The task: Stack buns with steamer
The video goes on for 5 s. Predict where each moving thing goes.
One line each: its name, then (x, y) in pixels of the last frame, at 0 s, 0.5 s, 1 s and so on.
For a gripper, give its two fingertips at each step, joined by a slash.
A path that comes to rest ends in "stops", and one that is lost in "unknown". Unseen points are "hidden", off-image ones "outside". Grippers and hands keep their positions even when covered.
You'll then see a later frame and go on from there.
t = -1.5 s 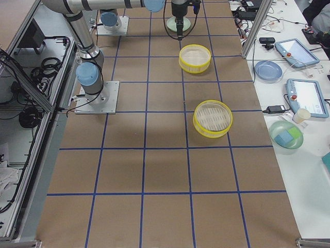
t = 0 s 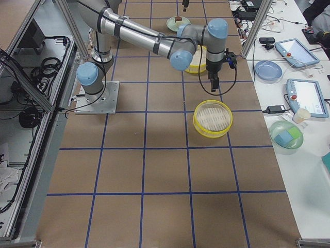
yellow steamer tray: (213, 119) (213, 119) (213, 119) (213, 119) (213, 119) (213, 118) (212, 113) (211, 109) (212, 91) (212, 82) (211, 78)
white bun: (180, 24) (180, 24) (180, 24) (181, 23) (186, 19) (191, 19) (195, 28) (199, 37) hidden hidden hidden
robot's left gripper: (183, 7)/(184, 12) (182, 13)/(183, 18) (181, 18)/(182, 23) (180, 23)/(180, 27) (182, 22)/(182, 23) (193, 17)/(194, 17) (203, 24)/(203, 24) (202, 37)/(203, 37) (200, 42)/(200, 42) (194, 44)/(199, 45) (191, 44)/(200, 45)
robot's right gripper: (211, 80)/(214, 92) (213, 110)/(215, 123) (212, 122)/(213, 133) (213, 127)/(214, 138) (212, 131)/(213, 137) (212, 132)/(213, 136) (213, 133)/(213, 134) (212, 126)/(212, 127) (214, 106)/(215, 107) (213, 93)/(213, 94) (212, 91)/(212, 92)

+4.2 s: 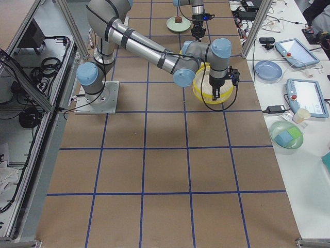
yellow steamer tray: (213, 85) (212, 81) (211, 77) (209, 63) (206, 47) (202, 48) (199, 49) (197, 51) stops
robot's left gripper: (198, 44)/(199, 44) (193, 44)/(200, 45) (191, 45)/(200, 45) (197, 33)/(204, 32) (194, 14)/(198, 17) (184, 6)/(184, 12) (179, 14)/(178, 19) (181, 16)/(179, 21) (180, 17)/(179, 21) (179, 19)/(179, 20) (184, 14)/(184, 15)
robot's right gripper: (215, 99)/(215, 100) (212, 92)/(212, 93) (212, 91)/(212, 92) (211, 80)/(211, 81) (203, 57)/(203, 58) (197, 54)/(197, 55) (196, 56)/(195, 57) (193, 59)/(193, 59) stops

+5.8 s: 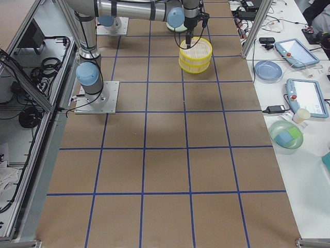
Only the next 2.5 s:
brown bun: hidden (199, 27) (197, 35) (196, 43) stops
robot's left gripper: (198, 19)/(198, 19) (201, 26)/(201, 26) (197, 35)/(198, 35) (193, 34)/(200, 34) (196, 23)/(202, 23) (194, 6)/(197, 9)
robot's right gripper: (191, 38)/(189, 48) (180, 27)/(180, 36) (179, 29)/(180, 38) (178, 29)/(181, 39) (177, 25)/(179, 35) (177, 23)/(178, 33)

